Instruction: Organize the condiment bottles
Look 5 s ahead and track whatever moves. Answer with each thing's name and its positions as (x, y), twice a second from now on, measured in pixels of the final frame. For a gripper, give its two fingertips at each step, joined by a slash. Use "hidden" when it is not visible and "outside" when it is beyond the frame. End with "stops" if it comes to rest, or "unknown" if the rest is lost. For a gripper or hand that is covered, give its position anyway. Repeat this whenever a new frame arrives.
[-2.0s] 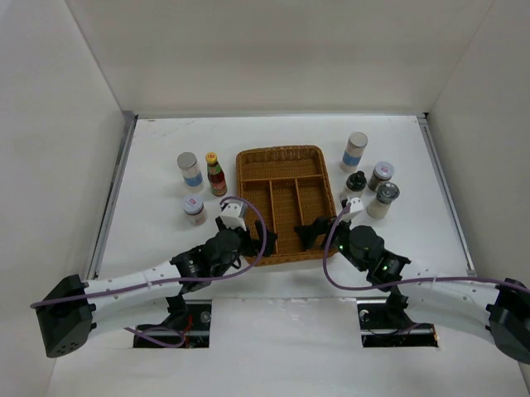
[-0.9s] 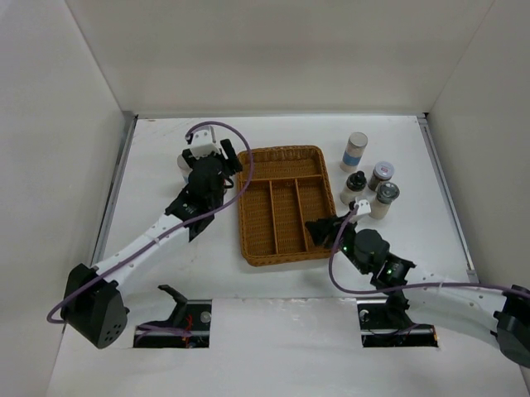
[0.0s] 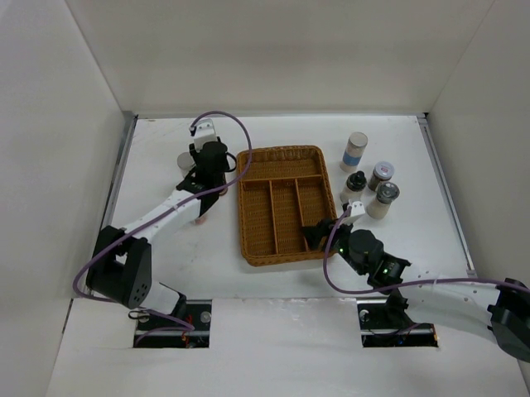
red sauce bottle with yellow cap: (216, 175) hidden hidden hidden (253, 160) stops
tall blue-label jar with silver lid: (354, 152) (354, 152) (354, 152) (354, 152) (354, 152) (354, 152) (354, 152) (354, 152) (315, 135) (284, 157) (282, 158)
robot's left gripper: (207, 157)/(217, 154) (216, 149)/(227, 147) (243, 133)/(254, 133) (243, 144)/(257, 143) (231, 146)/(262, 143) (247, 166)/(269, 166) (262, 205)/(283, 210) stops
robot's right gripper: (301, 227)/(316, 223) (301, 227)/(317, 223) (301, 227)/(317, 223) (300, 226)/(320, 221) (336, 184)/(344, 184) (346, 169)/(373, 173) (345, 147)/(373, 153) (349, 138)/(367, 141) (316, 122)/(336, 121) (277, 148)/(294, 145) (302, 144)/(331, 142)

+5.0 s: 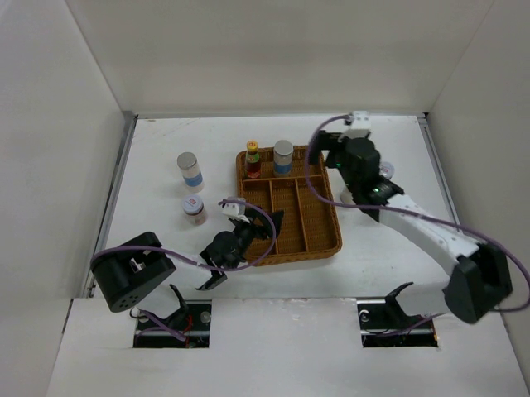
white shaker with black cap: (354, 188) (354, 188) (354, 188) (314, 171) (311, 188) stops
white shaker with grey lid: hidden (383, 200) (383, 200) (383, 200) (383, 200) (383, 200) (383, 200) (374, 200) (340, 199) (325, 209) (319, 213)
robot's right gripper: (311, 143)/(339, 142) (341, 173)/(367, 177) (345, 176)/(364, 179) (307, 158)/(327, 158) (301, 177)/(323, 176) (367, 162)/(395, 173) (379, 183)/(405, 195) (379, 182)/(398, 191) (326, 185)/(347, 186) (308, 203)/(328, 201) (346, 169)/(373, 177)

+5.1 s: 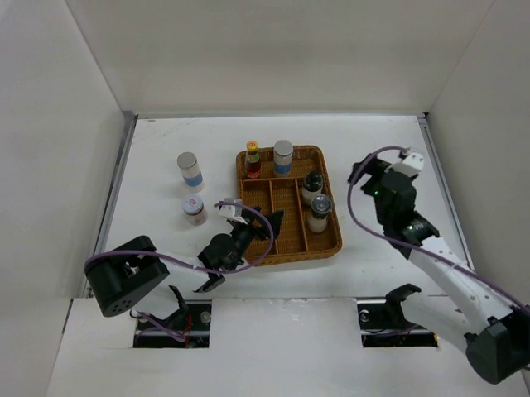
short dark jar with white lid: hidden (380, 176) (380, 176) (377, 173) (366, 158) hidden (285, 182) (284, 189) stops
robot's left gripper: (260, 207)/(282, 211) (261, 207)/(283, 211) (260, 207)/(283, 211) (260, 207)/(282, 211) (259, 204)/(281, 207) (239, 195)/(258, 199) (224, 197)/(244, 198) (225, 198)/(246, 199) (221, 202)/(244, 200) (186, 191)/(215, 180) (178, 202)/(206, 192)
robot's right gripper: (355, 164)/(382, 174) (373, 160)/(396, 169) (376, 164)/(393, 171) (376, 165)/(394, 173) (354, 139)/(375, 144) (278, 143)/(299, 140) (271, 168)/(290, 164) (273, 177)/(291, 173) (270, 168)/(296, 163) (346, 148)/(352, 149) (352, 165)/(372, 174)

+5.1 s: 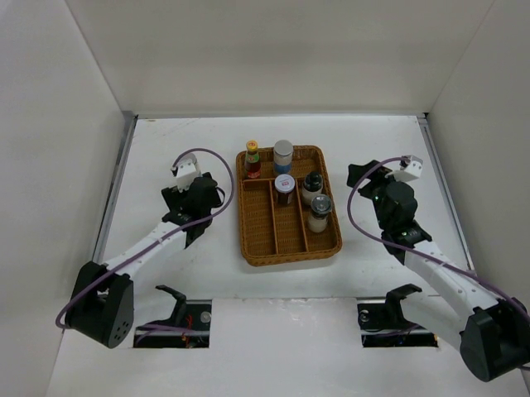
robot's left gripper: (179, 203)/(206, 193) (181, 207)/(201, 199) (215, 195)/(235, 192) (279, 211)/(299, 216) (285, 220)/(304, 226) (272, 197)/(302, 203) (183, 171)/(213, 160) (178, 170)/(202, 160) (179, 168)/(196, 161) (209, 167)/(229, 163) (248, 184)/(268, 184)

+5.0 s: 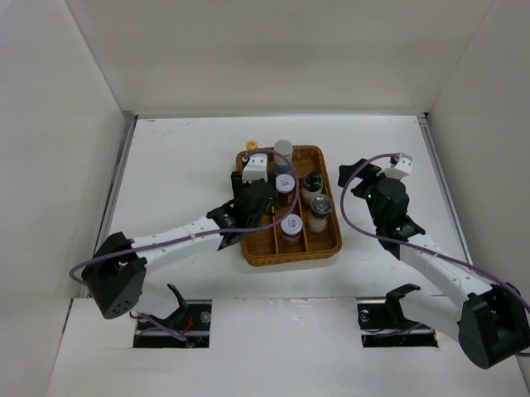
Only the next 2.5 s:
robot's left gripper: (248, 184)/(268, 184) (246, 182)/(267, 182) (223, 168)/(256, 162) (178, 216)/(204, 200) (188, 217)/(214, 203) unknown

